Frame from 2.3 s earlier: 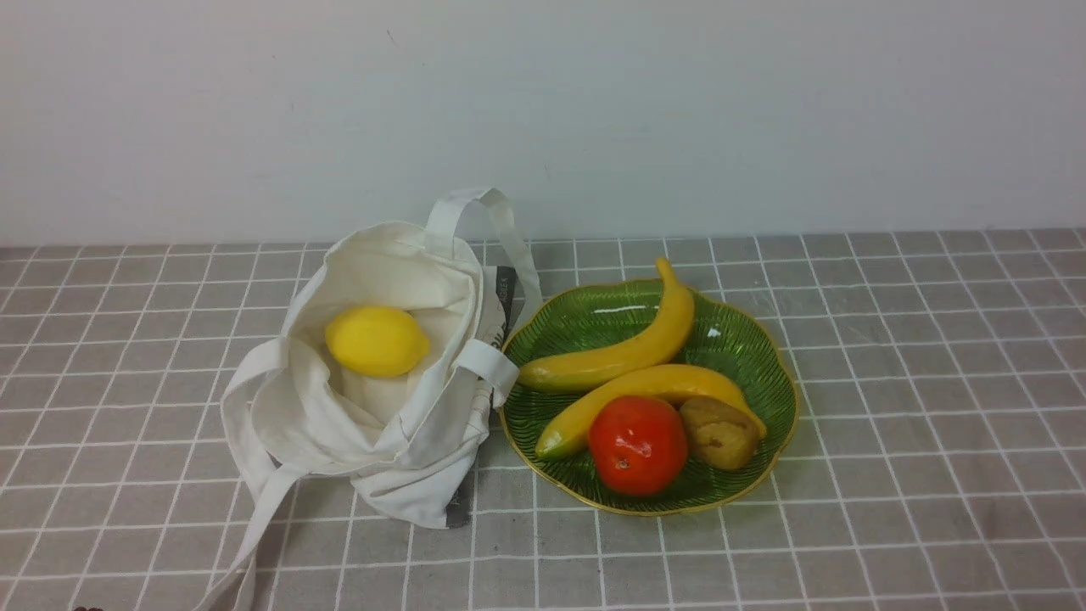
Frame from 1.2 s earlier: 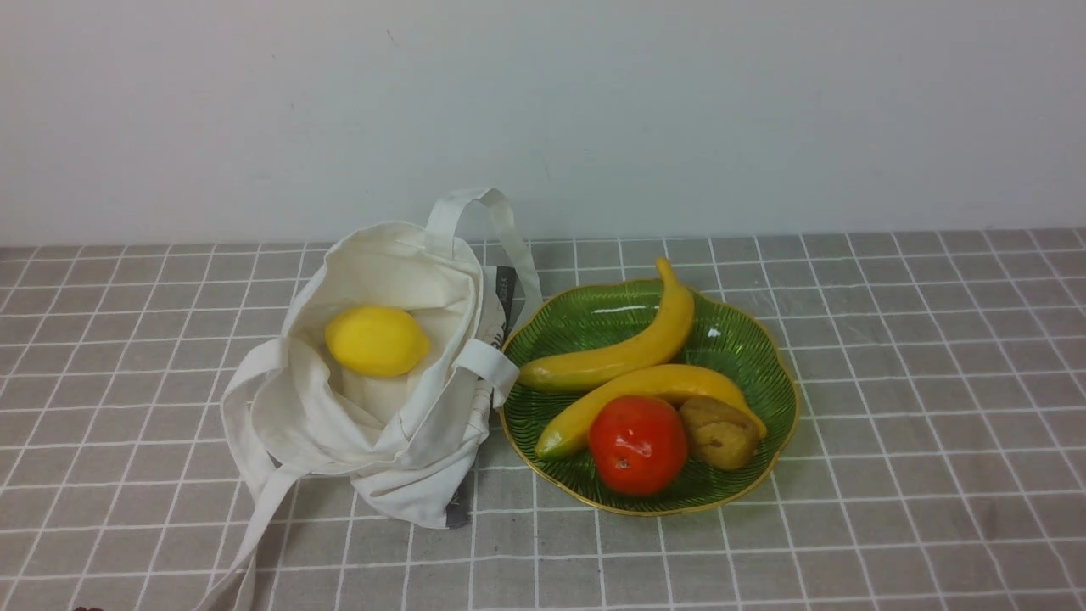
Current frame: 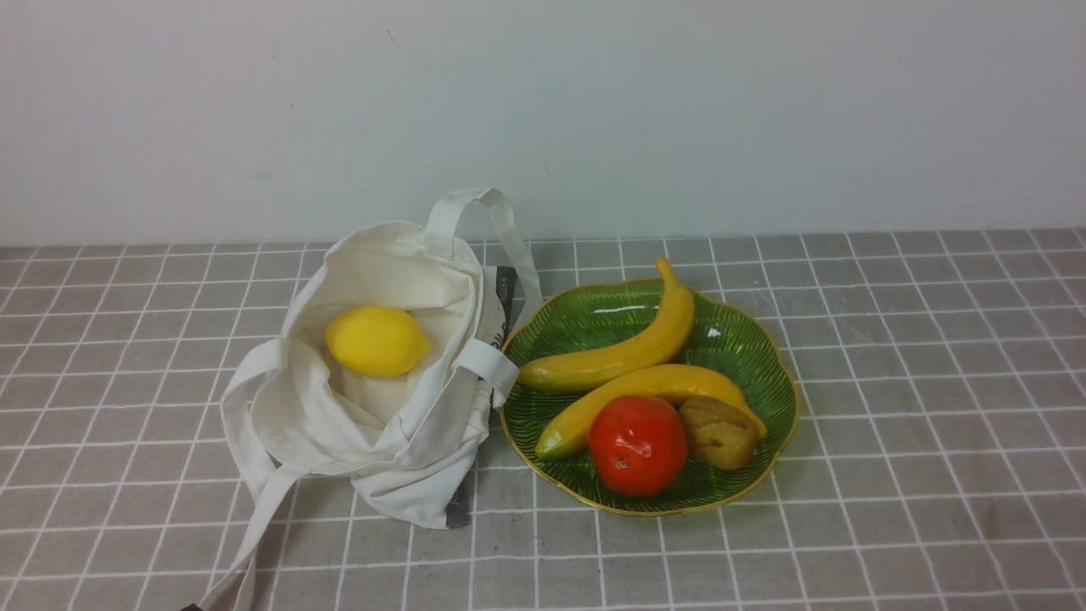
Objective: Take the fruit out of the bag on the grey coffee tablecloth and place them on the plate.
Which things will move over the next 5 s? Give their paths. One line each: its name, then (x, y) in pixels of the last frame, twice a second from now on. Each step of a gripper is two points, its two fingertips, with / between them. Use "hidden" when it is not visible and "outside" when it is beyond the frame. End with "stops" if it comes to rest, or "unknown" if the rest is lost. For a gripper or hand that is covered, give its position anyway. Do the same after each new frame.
yellow lemon: (377, 341) (377, 341) (377, 341) (377, 341) (377, 341) (380, 333) (377, 334) (331, 295) (459, 298) (597, 324) (631, 331)
robot's left gripper: outside (116, 486)/(116, 486) (306, 459)/(307, 459) (358, 372)/(383, 367) (340, 334)/(402, 301) (343, 340)/(401, 301) (346, 340)/(400, 304) (281, 254)/(353, 232) (401, 269)/(481, 278) (592, 297)/(660, 317) (596, 310)/(677, 329)

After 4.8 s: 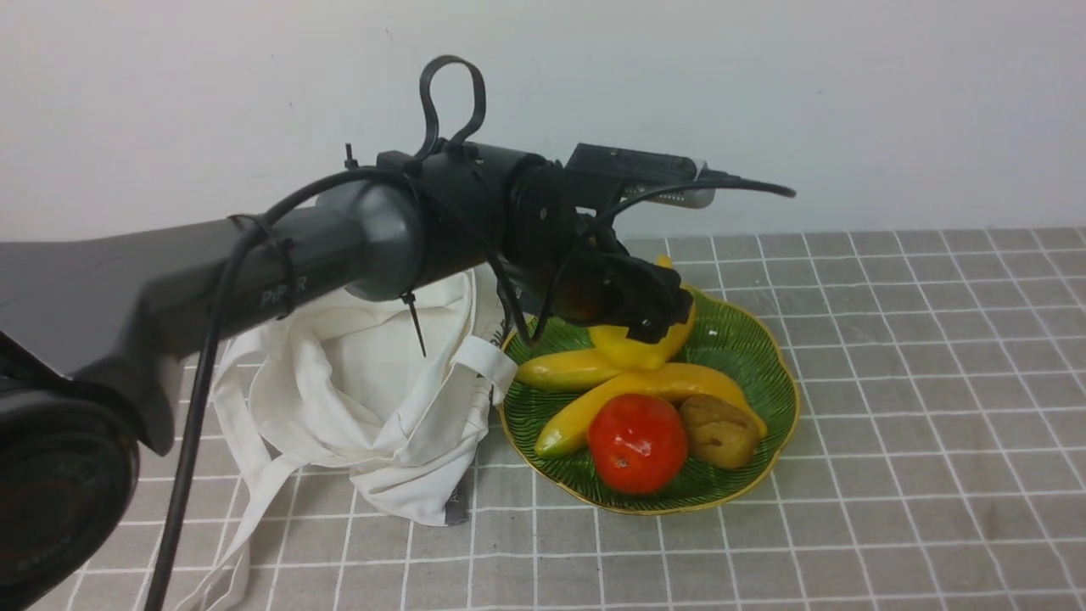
robot's left gripper: (599, 309)/(667, 326) (586, 328)/(668, 348) (530, 180)/(533, 181) (392, 197)/(392, 197) (250, 535)/(250, 535) (246, 590)/(246, 590) (209, 593)/(209, 593) (53, 606)/(53, 606) outside stops

